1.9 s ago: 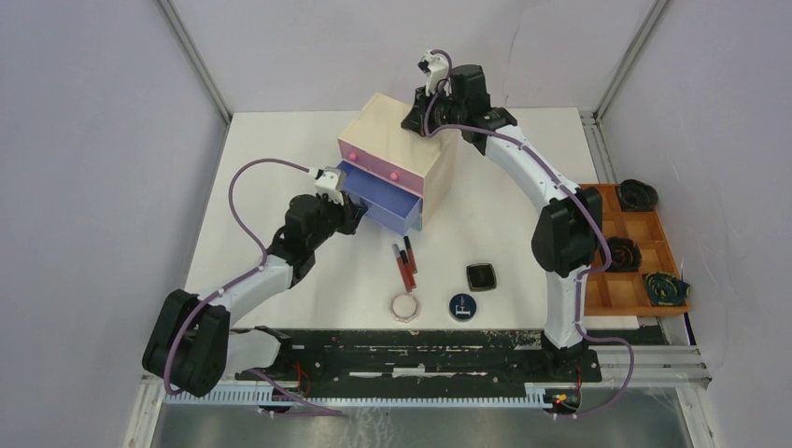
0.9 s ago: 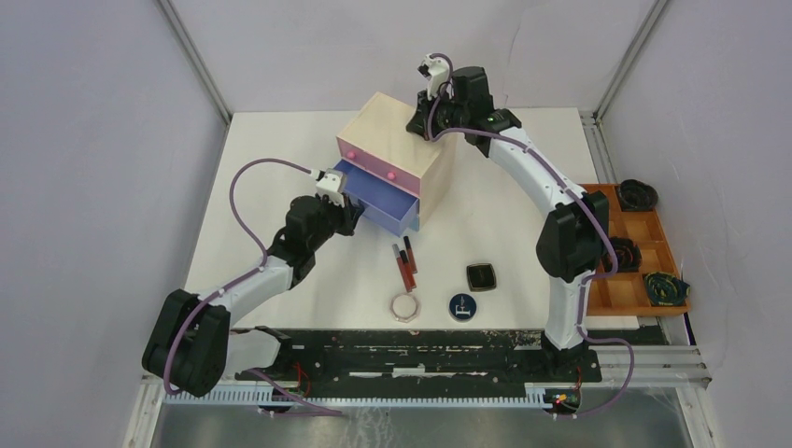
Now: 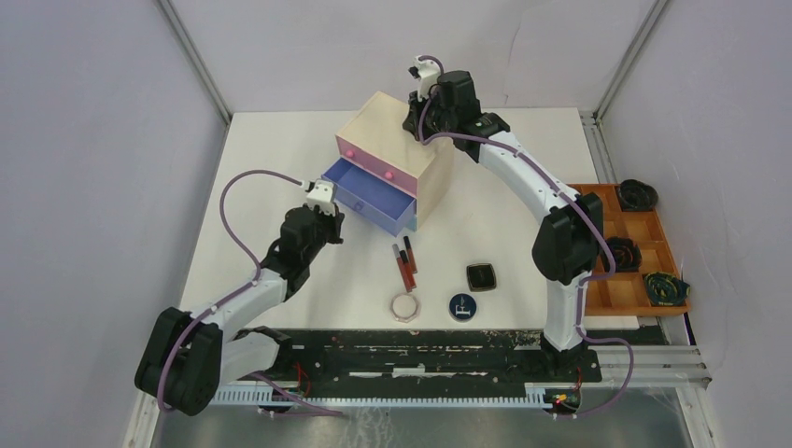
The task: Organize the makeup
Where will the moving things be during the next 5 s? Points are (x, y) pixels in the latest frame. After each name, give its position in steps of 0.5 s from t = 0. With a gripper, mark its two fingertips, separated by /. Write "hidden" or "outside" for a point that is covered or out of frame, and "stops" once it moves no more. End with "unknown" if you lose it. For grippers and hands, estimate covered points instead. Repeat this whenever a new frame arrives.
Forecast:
robot's left gripper: (343, 214)/(343, 214) (348, 211)/(362, 217) (355, 204)/(365, 208) (359, 205)/(359, 205) (350, 211)/(350, 211) (338, 210)/(361, 220) (348, 205)/(366, 214) (357, 203)/(362, 205) (352, 201)/(356, 203) (349, 206)/(353, 208) (327, 205)/(351, 212)

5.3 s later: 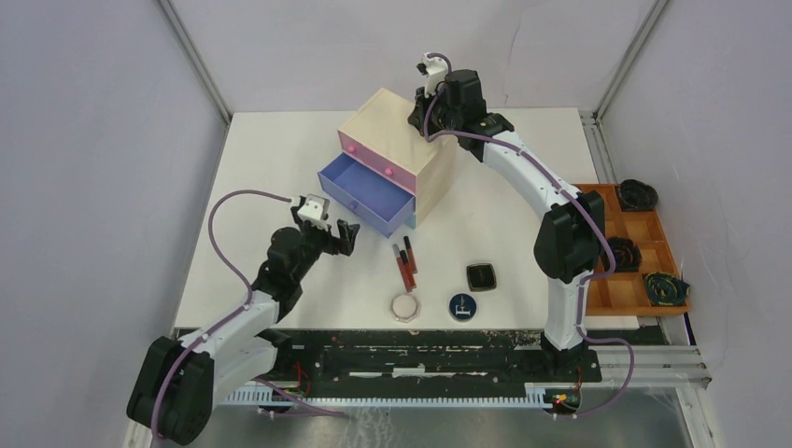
robot's left gripper: (329, 214)/(358, 224) (368, 248)/(392, 266) (384, 281)/(406, 304) (393, 289)/(416, 313) (398, 291)/(417, 309) (394, 291)/(412, 308) (362, 211)/(387, 222) (350, 181)/(374, 189) (346, 160)/(370, 169) stops

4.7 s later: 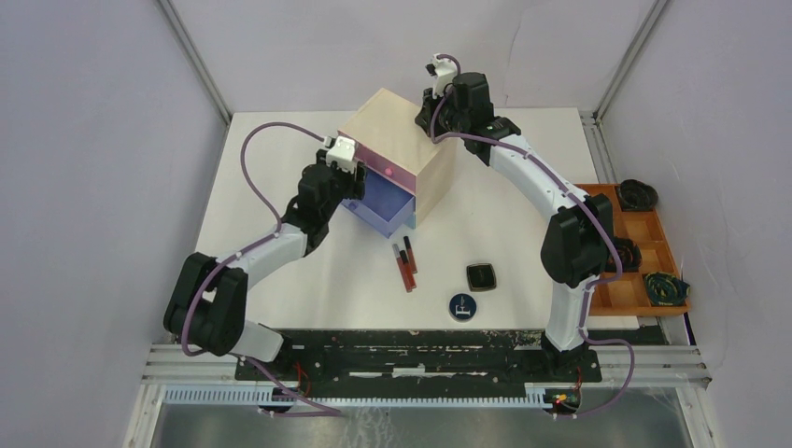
robot's left gripper: (341, 164)/(365, 171) (340, 160)/(364, 168) (333, 156)/(363, 165) (381, 171)/(411, 190) (421, 261)/(444, 287) (447, 286)/(465, 316) (458, 296)/(474, 326) (468, 299)/(479, 318) (457, 294)/(470, 314) (411, 223)/(432, 238) (369, 184)/(392, 193)

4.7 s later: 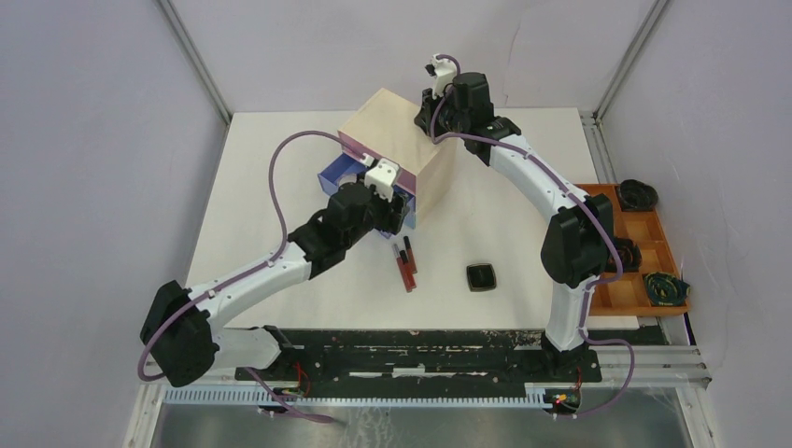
robot's left gripper: (387, 196)/(409, 208) (366, 183)/(389, 191) (357, 175)/(389, 186) (399, 190)/(430, 212) (436, 251)/(455, 280) (463, 263)/(477, 294) (476, 263)/(488, 295) (481, 266)/(491, 295) (476, 264)/(490, 294) (474, 263)/(489, 292) (479, 270)/(488, 288)

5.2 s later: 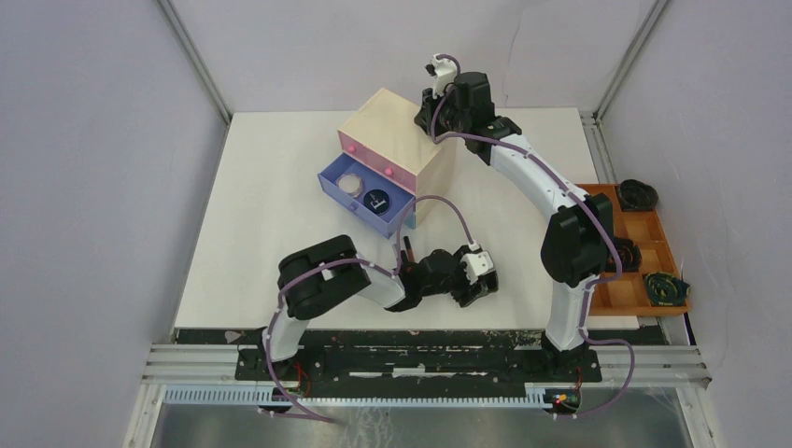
round pink powder compact: (350, 184) (350, 184) (350, 184) hidden hidden hidden (350, 184) (350, 184) (351, 180) (355, 167) (356, 166)
round navy compact: (376, 200) (376, 200) hidden hidden hidden hidden (376, 200) (376, 200) (376, 196) (376, 186) (377, 184)
square black compact: (484, 281) (461, 271) (418, 208) (403, 204) (388, 202) (387, 209) (387, 210) (387, 210) (386, 206) (384, 196) (385, 194)
robot's left gripper: (476, 268)/(486, 290) (449, 257)/(462, 280) (400, 197)/(421, 215) (362, 182)/(386, 194) (365, 188)/(390, 201) (361, 179)/(393, 196) (336, 191)/(336, 191) (338, 220)/(338, 220) (352, 211)/(352, 211) (355, 195)/(355, 195) (356, 193)/(356, 193)
robot's right gripper: (418, 124)/(421, 123) (418, 124)/(421, 123) (418, 124)/(421, 123) (418, 124)/(421, 123) (418, 124)/(421, 123) (418, 124)/(421, 123) (418, 124)/(421, 122) (418, 124)/(421, 123) (418, 123)/(421, 122) (421, 119)/(424, 117) (445, 114)/(447, 113)

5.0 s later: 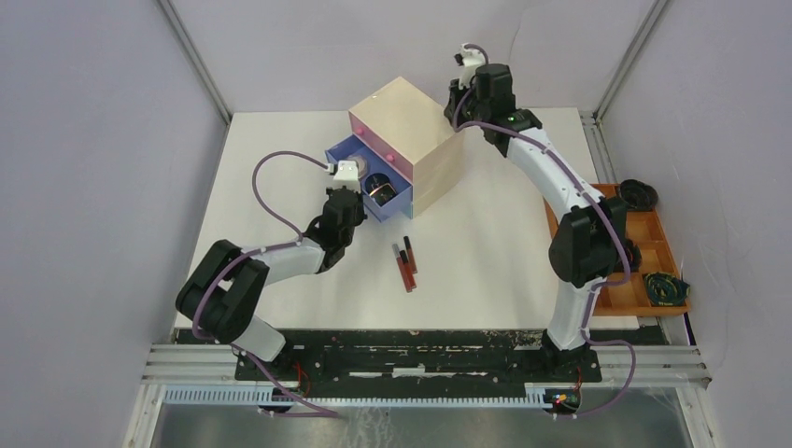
small wooden drawer cabinet: (407, 142) (414, 139) (414, 139) (415, 139) (415, 139) (415, 139) (415, 139) (418, 136) (424, 137) stops
blue drawer: (370, 179) (380, 177) (381, 177) (381, 177) (381, 177) (381, 177) (381, 177) (382, 174) (384, 170) (388, 170) (401, 170)
round pink powder compact: (356, 166) (365, 167) (365, 167) (365, 167) (365, 167) (365, 167) (365, 167) (367, 162) (370, 158) (372, 156) hidden
round navy compact: (377, 184) (390, 182) (391, 182) (391, 182) (391, 182) (391, 182) (391, 182) (391, 179) (391, 176) (392, 174) hidden
square black compact: (385, 194) (400, 192) (401, 192) (401, 192) (401, 192) (401, 192) (401, 192) (399, 189) (397, 186) (397, 186) hidden
robot's left gripper: (356, 193)/(356, 193) (355, 190)/(355, 190) (353, 189)/(353, 189) (347, 188)/(347, 188) (346, 188)/(346, 188) (334, 189)/(334, 189) (344, 173)/(344, 173) (351, 175)/(351, 175) (355, 170)/(355, 170) (364, 171)/(364, 171) (399, 156)/(399, 156)
robot's right gripper: (447, 113)/(449, 112) (450, 101)/(452, 101) (453, 115)/(455, 115) (470, 83)/(471, 84) (454, 94)/(455, 94) (447, 85)/(448, 86) (433, 96)/(434, 97) (430, 103)/(431, 104) (437, 111)/(437, 112) stops

